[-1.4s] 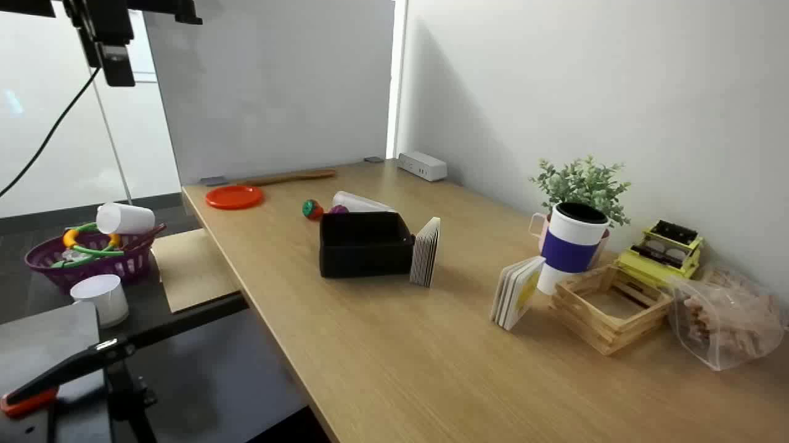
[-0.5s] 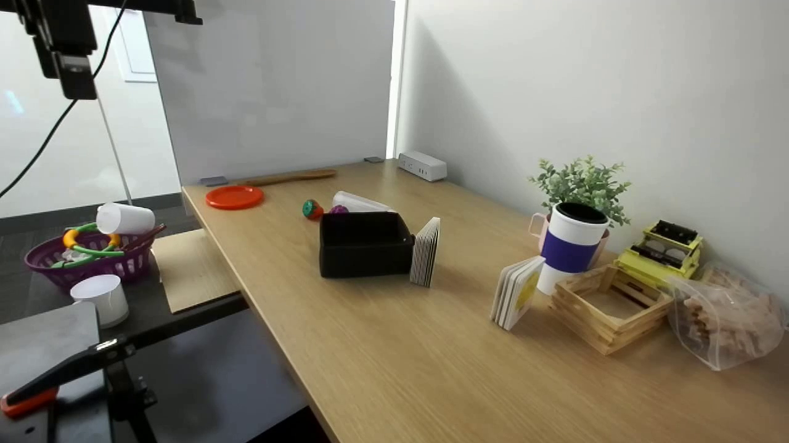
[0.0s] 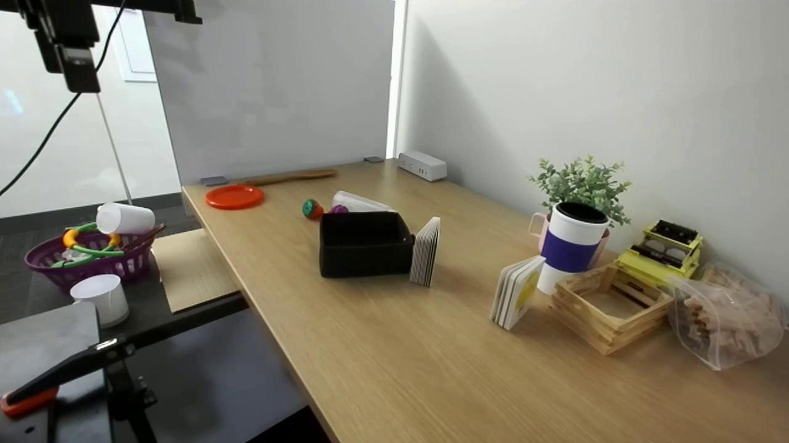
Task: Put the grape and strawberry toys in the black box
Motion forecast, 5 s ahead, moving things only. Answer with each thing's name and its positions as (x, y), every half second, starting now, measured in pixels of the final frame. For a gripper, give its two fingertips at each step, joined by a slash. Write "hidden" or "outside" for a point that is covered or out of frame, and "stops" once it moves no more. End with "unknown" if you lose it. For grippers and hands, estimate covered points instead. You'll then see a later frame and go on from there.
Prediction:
gripper: (91, 88)/(65, 71) (186, 18)/(153, 18) (199, 15)/(166, 14) (238, 32)/(202, 33) (314, 52)/(267, 48) (321, 57)/(272, 51) (327, 68)/(280, 60) (331, 103)/(287, 88) (333, 146)/(294, 129) (334, 160)/(296, 142) (333, 172)/(297, 153)

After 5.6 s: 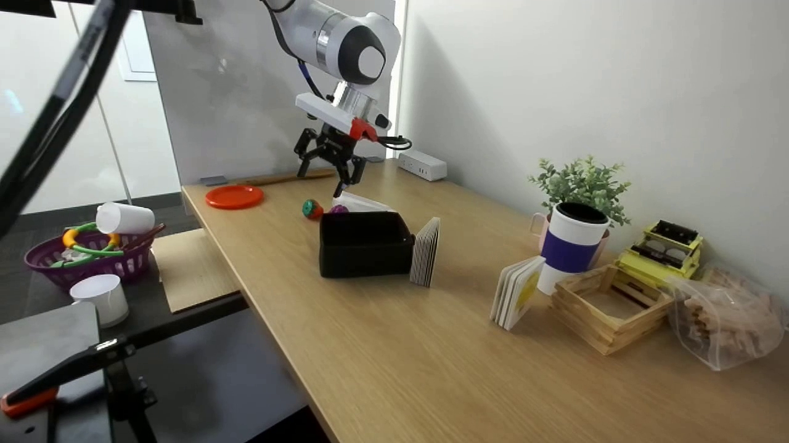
purple toy grapes: (339, 214) (339, 214) (339, 214) (339, 214) (339, 214) (339, 214) (339, 214) (339, 214) (338, 213) (343, 201) (345, 177)
gripper: (336, 196)/(303, 178) (343, 214)/(310, 199) (349, 215)/(317, 201) (351, 216)/(320, 202) (352, 216)/(321, 201) (352, 218)/(321, 203) (349, 224)/(318, 209) (341, 225)/(323, 216) (340, 224)/(325, 217) (345, 215)/(331, 209) (350, 183)/(336, 177)

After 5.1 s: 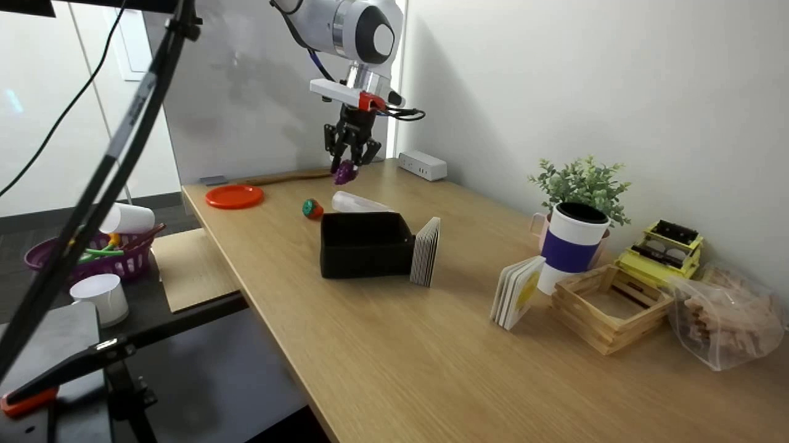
purple toy grapes: (345, 172) (338, 174) (339, 201) (339, 228) (333, 233) stops
gripper: (350, 180)/(335, 174) (341, 181)/(328, 175) (341, 207)/(329, 200) (341, 236)/(330, 226) (333, 242)/(322, 231) (336, 237)/(314, 217) (331, 196)/(304, 183) (328, 177)/(298, 167) (327, 178)/(294, 168) (326, 201)/(292, 189) (330, 207)/(298, 195)

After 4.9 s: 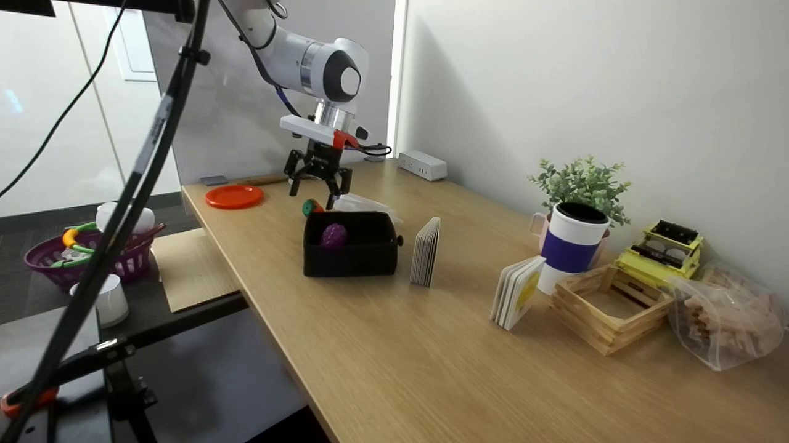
gripper: (328, 208)/(295, 196) (334, 206)/(303, 193) (331, 212)/(300, 198) (324, 214)/(305, 205) (317, 209)/(314, 207) (319, 203)/(307, 198) (325, 202)/(297, 190) (324, 203)/(294, 189) (323, 204)/(293, 190) (323, 208)/(293, 194) (319, 217)/(290, 203)

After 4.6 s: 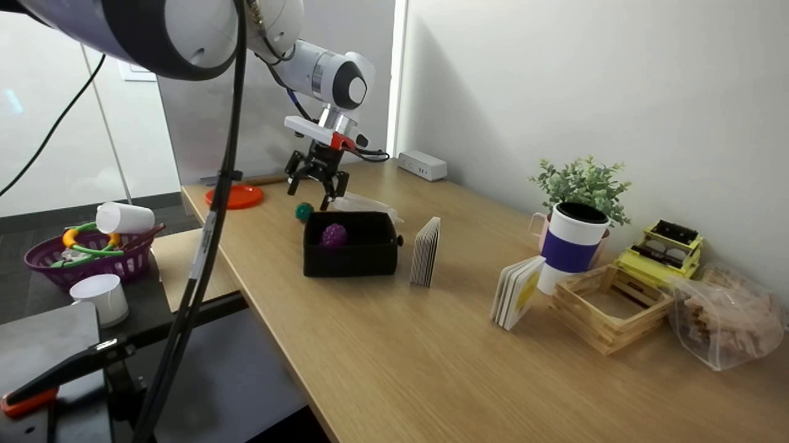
red toy strawberry: (306, 212) (305, 212) (304, 212) (303, 211) (295, 194) (296, 174) (298, 168) (304, 183) (310, 199) (315, 216) (318, 230)
gripper: (322, 209)/(292, 195) (318, 219)/(289, 205) (315, 220)/(298, 212) (312, 218)/(297, 212) (305, 201)/(291, 196) (309, 180)/(295, 176) (309, 175)/(296, 173) (316, 193)/(305, 189) (324, 207)/(317, 203) (321, 222)/(317, 216) (325, 238)/(322, 231)

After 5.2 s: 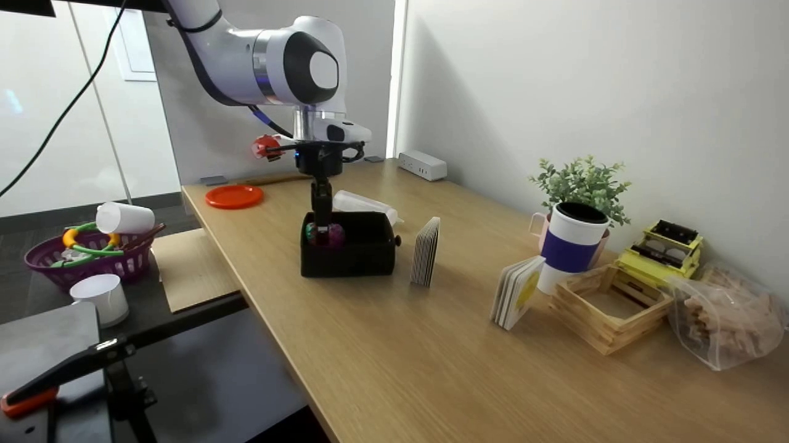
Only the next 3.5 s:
purple toy grapes: (333, 236) (313, 226) (291, 218) (306, 223) (320, 228) stops
red toy strawberry: (318, 234) (285, 228) (260, 220) (270, 221) (285, 226) (295, 230) stops
black box: (349, 244) (308, 231) (281, 221) (292, 225) (307, 231) (317, 236) stops
gripper: (323, 242)/(321, 235) (299, 237)/(288, 222) (277, 228)/(258, 211) (293, 232)/(274, 215) (318, 242)/(304, 223) (313, 236)/(300, 218) (285, 183)/(279, 177) (258, 151)/(259, 153)

